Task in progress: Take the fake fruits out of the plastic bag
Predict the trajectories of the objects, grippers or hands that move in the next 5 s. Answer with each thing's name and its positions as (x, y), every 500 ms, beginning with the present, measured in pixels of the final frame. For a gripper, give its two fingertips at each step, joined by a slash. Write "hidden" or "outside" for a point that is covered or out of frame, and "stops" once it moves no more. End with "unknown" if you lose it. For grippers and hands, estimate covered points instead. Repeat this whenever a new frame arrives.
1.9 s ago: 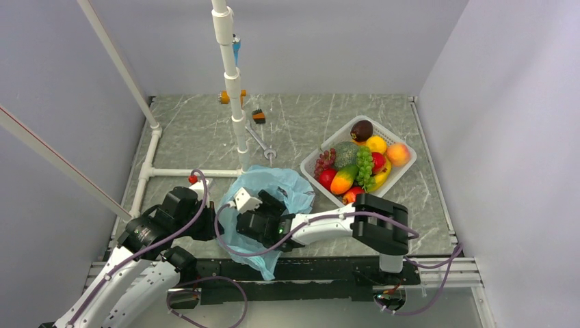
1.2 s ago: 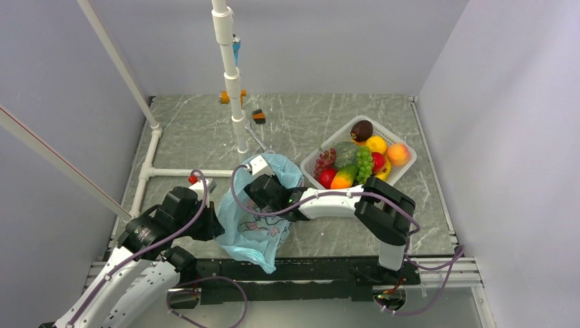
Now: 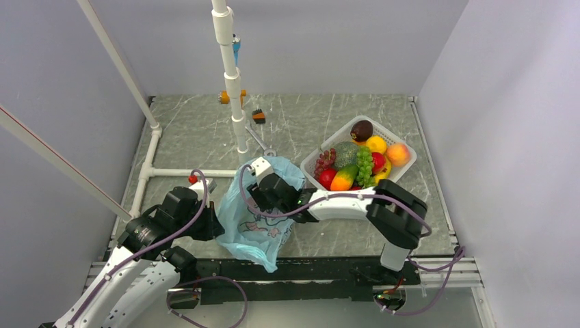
dark green avocado: hidden (246, 223) (260, 200) (306, 163) (370, 149) hidden hidden hidden (365, 136) hidden (365, 136)
robot's right gripper: (257, 196)/(269, 187) (249, 221)/(259, 209) (256, 213)/(266, 198) (294, 172)/(310, 165) (362, 151)/(377, 159) (367, 149)/(381, 159) (352, 131)/(366, 138) (366, 136)/(379, 146) (363, 134)/(382, 149) (330, 131)/(354, 139) (271, 200)/(282, 180)

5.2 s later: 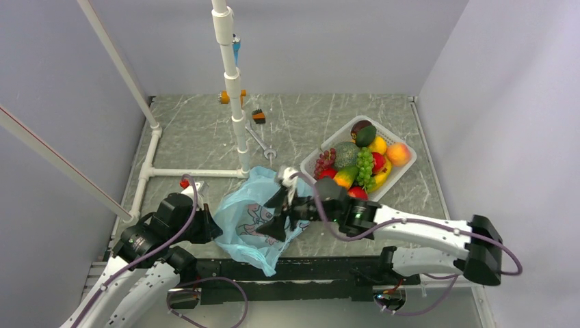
light blue plastic bag: (265, 217) (263, 218) (258, 220) (255, 218) (253, 212) (245, 218) (250, 214) (256, 209) stops
bright green round fruit: hidden hidden hidden hidden hidden hidden hidden (240, 207) (246, 202) (249, 199) (248, 197)
robot's left gripper: (221, 231)/(221, 231) (222, 225)/(222, 225) (230, 217)/(230, 217) (228, 216)/(228, 216) (236, 205)/(236, 205) (237, 208)/(237, 208) (220, 216)/(220, 216) (258, 187)/(258, 187) (238, 225)/(238, 225) (235, 222)/(235, 222) (233, 207)/(233, 207)
robot's right gripper: (257, 228)/(264, 205) (244, 235)/(253, 219) (226, 233)/(239, 213) (219, 232)/(232, 212) (209, 230)/(221, 208) (209, 226)/(217, 214) (240, 209)/(256, 191) (279, 187)/(302, 177) (264, 215)/(282, 197) (239, 218)/(256, 202) (237, 206)/(259, 195)

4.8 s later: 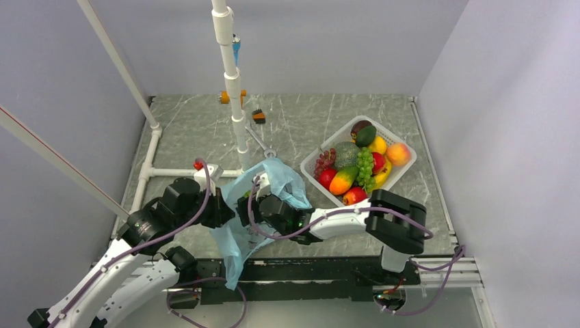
light blue plastic bag: (258, 213) (260, 211) (258, 211) (252, 210) (249, 212) (244, 216) (197, 214) stops
bright green round fruit: (248, 198) (246, 196) hidden (242, 207) (253, 219) (283, 176) (340, 137) hidden hidden hidden hidden
robot's left gripper: (234, 213)/(234, 213) (234, 207)/(234, 207) (230, 211)/(230, 211) (227, 212)/(227, 212) (224, 212)/(224, 212) (204, 206)/(204, 206) (182, 194)/(182, 194) (179, 210)/(206, 207) (169, 199)/(194, 201) (180, 198)/(203, 204) (185, 199)/(207, 205)
robot's right gripper: (237, 208)/(258, 196) (235, 203)/(257, 192) (235, 202)/(244, 196) (237, 212)/(246, 202) (248, 225)/(255, 212) (280, 178)/(291, 165) (336, 135)/(352, 136) (377, 141)/(390, 148) (390, 146)/(402, 155) (385, 142)/(397, 151) (384, 142)/(394, 151)

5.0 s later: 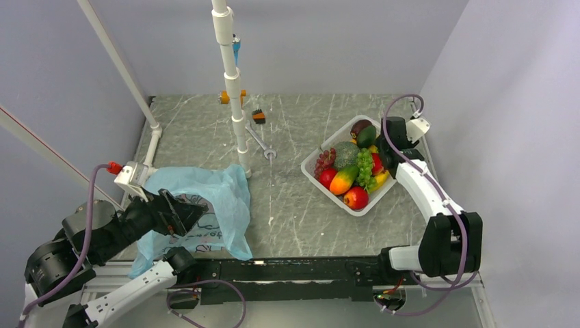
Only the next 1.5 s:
robot's left gripper: (184, 199)/(207, 205) (190, 201)/(213, 206) (194, 200)/(215, 206) (195, 193)/(217, 199)
robot's right gripper: (384, 141)/(394, 151) (383, 148)/(396, 159) (378, 148)/(400, 164) (380, 145)/(404, 161)

